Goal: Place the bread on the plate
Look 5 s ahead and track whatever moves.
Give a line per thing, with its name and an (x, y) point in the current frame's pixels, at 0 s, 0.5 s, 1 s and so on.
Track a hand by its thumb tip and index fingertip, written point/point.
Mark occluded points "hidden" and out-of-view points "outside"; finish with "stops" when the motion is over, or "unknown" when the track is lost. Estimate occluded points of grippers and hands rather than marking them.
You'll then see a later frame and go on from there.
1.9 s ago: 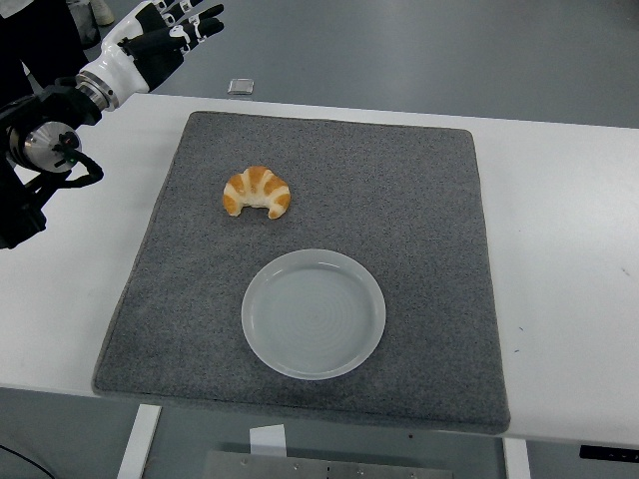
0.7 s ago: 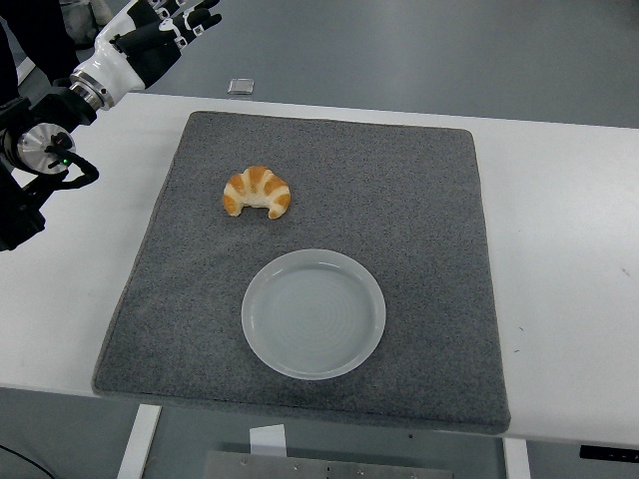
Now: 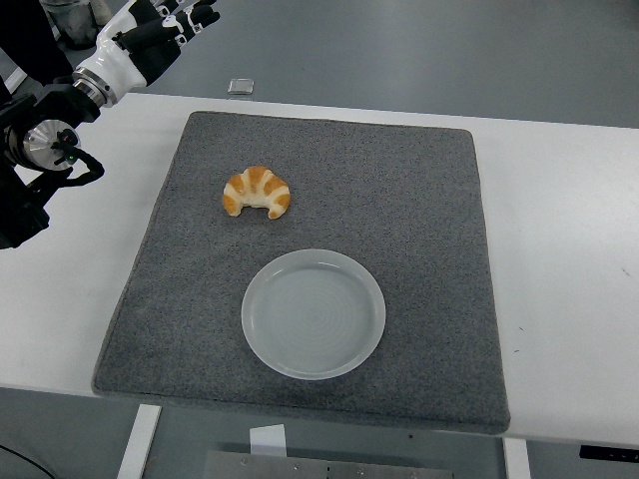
black and white robot hand: (213, 11)/(190, 0) (217, 3)/(192, 0) outside outside (280, 94)/(318, 30) (269, 169)/(309, 93) (274, 201)/(307, 131) (263, 210)/(292, 143) (270, 212)/(296, 144) (272, 213)/(295, 153) (273, 208)/(291, 169)

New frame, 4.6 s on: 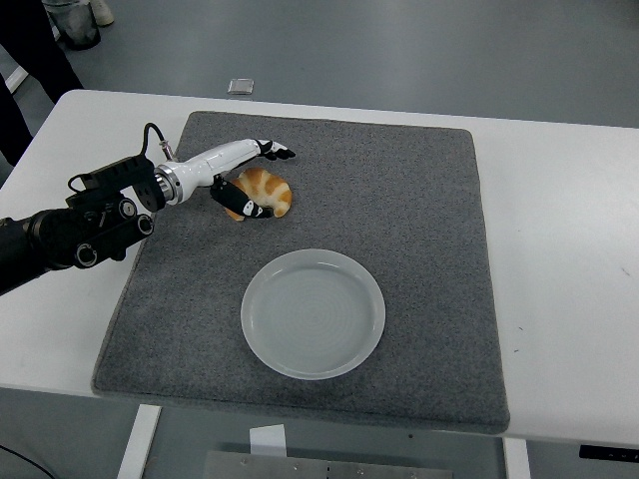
croissant: (259, 193) (259, 191) (258, 183) (216, 97) hidden (429, 15) (386, 117) (341, 257) (318, 304) (313, 321) (316, 319)
black and white robot hand: (272, 214)/(295, 155) (273, 207)/(290, 172) (272, 197)/(287, 171) (232, 112)/(247, 85) outside (445, 43)/(495, 9) (398, 141)/(442, 119) (349, 275)/(388, 265) (325, 322)/(360, 311) (319, 339)/(351, 327) (323, 339)/(364, 315)

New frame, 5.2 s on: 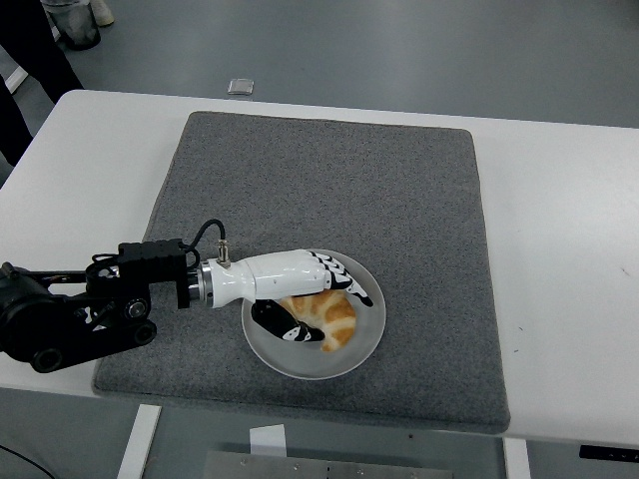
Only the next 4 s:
black and white robot hand: (324, 336)/(371, 305) (320, 335)/(379, 287) (351, 263)/(407, 180) (366, 56)/(369, 0) outside outside outside (211, 19)/(189, 3) (213, 47)/(194, 9)

